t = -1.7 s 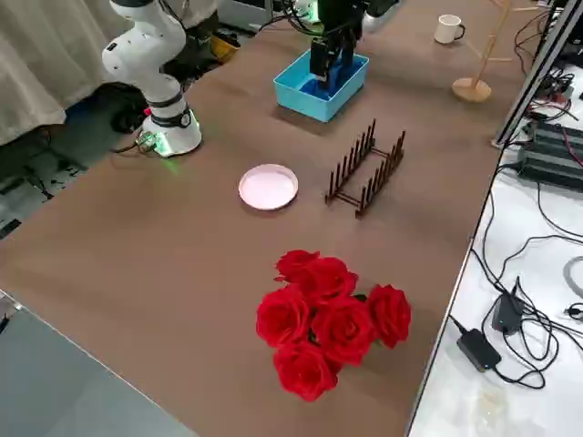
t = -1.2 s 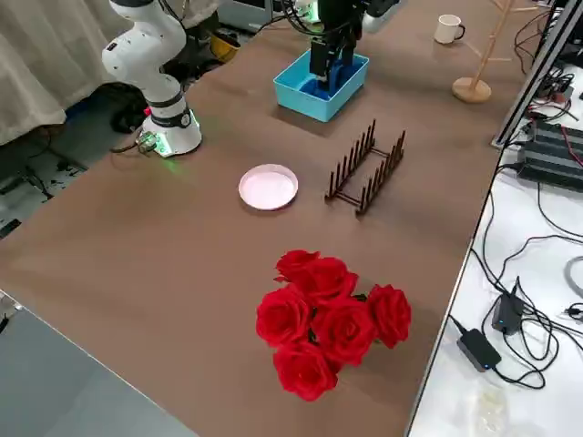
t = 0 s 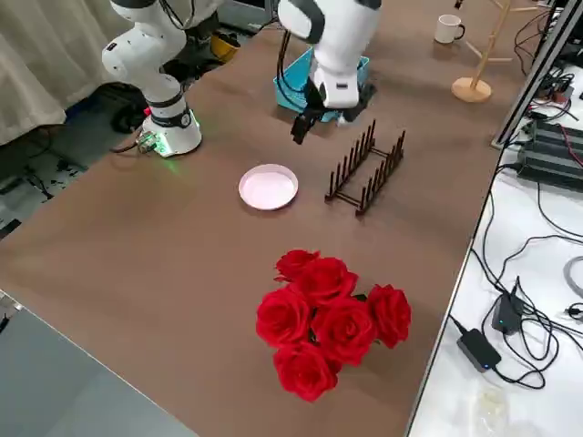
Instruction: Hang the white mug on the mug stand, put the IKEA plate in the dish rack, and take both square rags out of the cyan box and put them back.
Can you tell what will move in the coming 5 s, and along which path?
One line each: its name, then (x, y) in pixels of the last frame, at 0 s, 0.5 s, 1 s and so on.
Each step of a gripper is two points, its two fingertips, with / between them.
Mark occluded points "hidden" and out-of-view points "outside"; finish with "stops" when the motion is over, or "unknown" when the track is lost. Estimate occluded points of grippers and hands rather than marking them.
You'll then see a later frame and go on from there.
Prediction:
white mug: (448, 29) (448, 29) (456, 25) (468, 18) (481, 11) (485, 14) (487, 19) (489, 24) (493, 32) (498, 39) (498, 43)
pink plate: (268, 187) (268, 187) (268, 187) (268, 187) (268, 187) (269, 186) (270, 185) (274, 179) (292, 157) (311, 135) (326, 128)
robot's left gripper: (458, 6)/outside (449, 23)/(452, 15) (449, 24)/(450, 22) (468, 10)/(469, 10) (485, 0)/outside (490, 8)/(490, 7) (494, 12)/(495, 11) (493, 16)/(494, 16) (489, 23)/(489, 22) (487, 25)/(490, 23) (493, 1)/outside
robot's right gripper: (299, 140)/(317, 118) (284, 175)/(295, 150) (262, 206)/(270, 182) (261, 216)/(269, 193) (262, 216)/(267, 201) (263, 211)/(264, 208) (264, 210)/(264, 209) (265, 200)/(266, 200) (277, 164)/(277, 163) (297, 115)/(298, 115) (315, 108)/(315, 109)

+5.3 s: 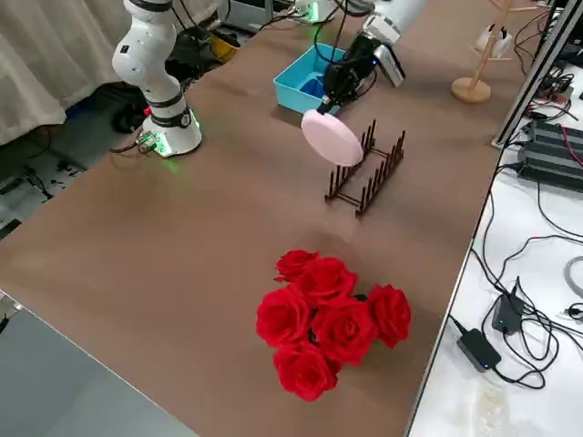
pink plate: (332, 137) (341, 143) (350, 148) (359, 153) (360, 155) (361, 157) (359, 160) (357, 163) (354, 165) (350, 167) (351, 171)
blue square rag: (341, 74) (341, 74) (341, 74) (341, 74) (341, 74) (341, 74) (343, 70) (351, 62) (378, 41) (405, 20) hidden
robot's left gripper: outside outside (381, 16)/(396, 9) (348, 58)/(362, 48) (343, 77)/(356, 65) (333, 80)/(343, 71) (345, 73)/(345, 73) (358, 46)/(358, 46) (396, 1)/(396, 0) (418, 4)/(419, 3) (417, 34)/(417, 33)
robot's right gripper: (322, 112)/(322, 113) (338, 109)/(338, 109) (342, 115)/(343, 115) (347, 126)/(348, 127) (348, 131)/(348, 131) (349, 129)/(350, 130) (349, 132)/(349, 133) (347, 137)/(347, 138) (344, 141)/(345, 141) (344, 142)/(345, 143) (340, 137)/(352, 148)

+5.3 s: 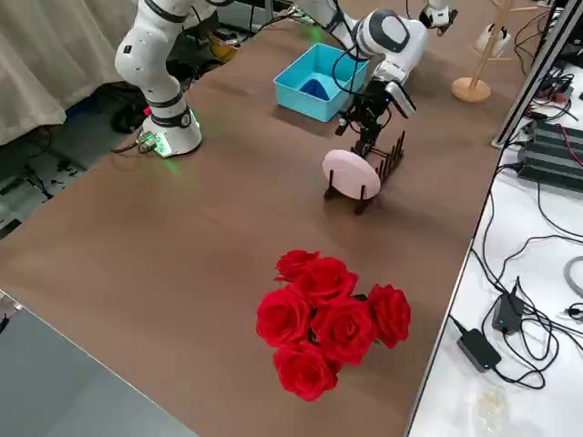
blue square rag: hidden hidden (425, 9) (424, 16) (422, 27) (415, 34) (405, 38) (405, 32) (411, 18) (417, 9) (422, 7)
robot's left gripper: (418, 38)/(418, 38) (433, 20)/(433, 19) (438, 3)/(439, 3) (437, 0)/(437, 0) (432, 29)/(432, 28) (418, 48)/(418, 47) (409, 51)/(409, 50) (420, 34)/(420, 34) (427, 9)/(428, 9) (430, 1)/(430, 1) outside
robot's right gripper: (340, 133)/(357, 150) (343, 129)/(360, 145) (342, 102)/(361, 110) (325, 90)/(345, 77) (313, 67)/(337, 51) (311, 74)/(336, 56) (312, 76)/(337, 56) (310, 62)/(331, 43) (322, 48)/(338, 29) (323, 59)/(337, 45) (317, 70)/(332, 59)

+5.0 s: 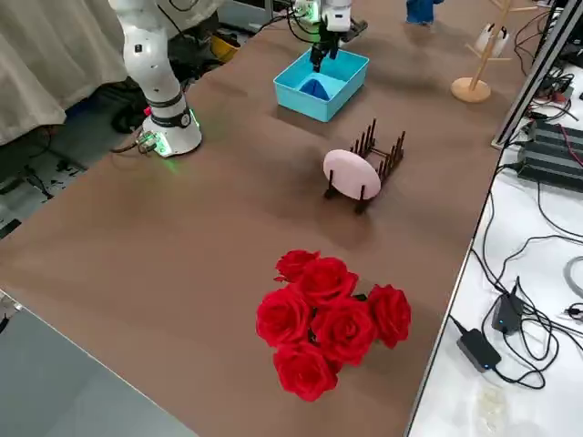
blue square rag: (315, 90) (315, 90) (315, 90) (315, 90) (318, 84) (318, 82) (318, 84) (311, 112) (303, 140) (293, 164) (279, 181)
blue square rag: (422, 7) (410, 9) (398, 11) (386, 13) (362, 37) (349, 56) (344, 70) (343, 74) (342, 78) stops
robot's left gripper: outside outside outside outside (373, 9)/(374, 9) (353, 35)/(354, 35) (350, 47)/(355, 44) (382, 22)/(391, 14) outside outside outside
robot's right gripper: (317, 70)/(332, 59) (313, 88)/(327, 76) (309, 96)/(322, 85) (312, 95)/(317, 91) (318, 81)/(319, 80) (327, 56)/(328, 56) (322, 68)/(322, 68) (315, 105)/(315, 105) (306, 127)/(307, 126) (288, 162)/(288, 161) (265, 189)/(265, 188)

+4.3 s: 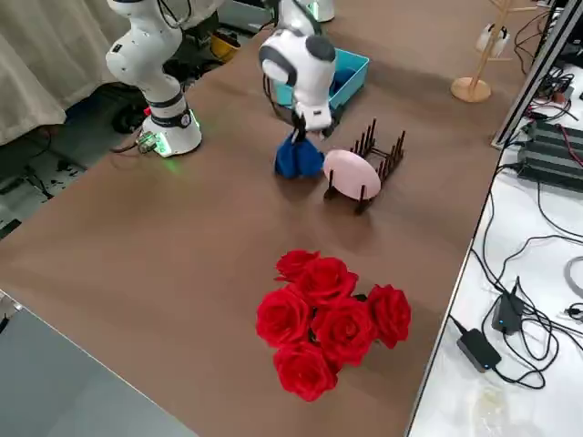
blue square rag: (299, 157) (285, 174) (271, 192) (263, 199) (280, 167) (298, 135) (308, 105) (309, 79) (309, 64) (309, 64) (310, 72)
robot's right gripper: (297, 145)/(298, 145) (274, 180)/(274, 179) (257, 197)/(257, 196) (272, 191)/(272, 190) (300, 162)/(300, 161) (308, 125)/(308, 124) (313, 89)/(314, 89) (313, 58)/(313, 58) (315, 45)/(315, 45) (311, 49)/(312, 48) (307, 53)/(315, 46)

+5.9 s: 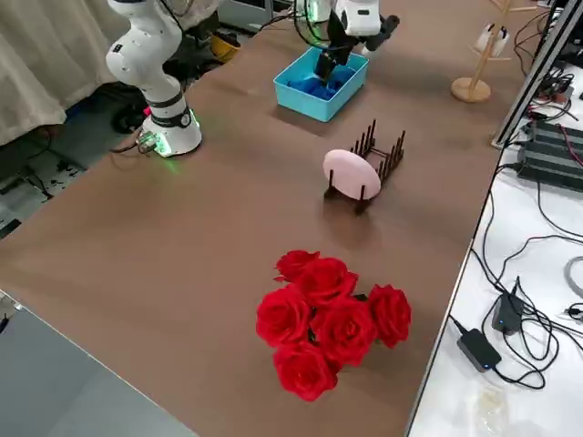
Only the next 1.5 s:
robot's right gripper: (324, 83)/(341, 64) (318, 88)/(342, 69) (321, 75)/(346, 55) (314, 75)/(336, 54)

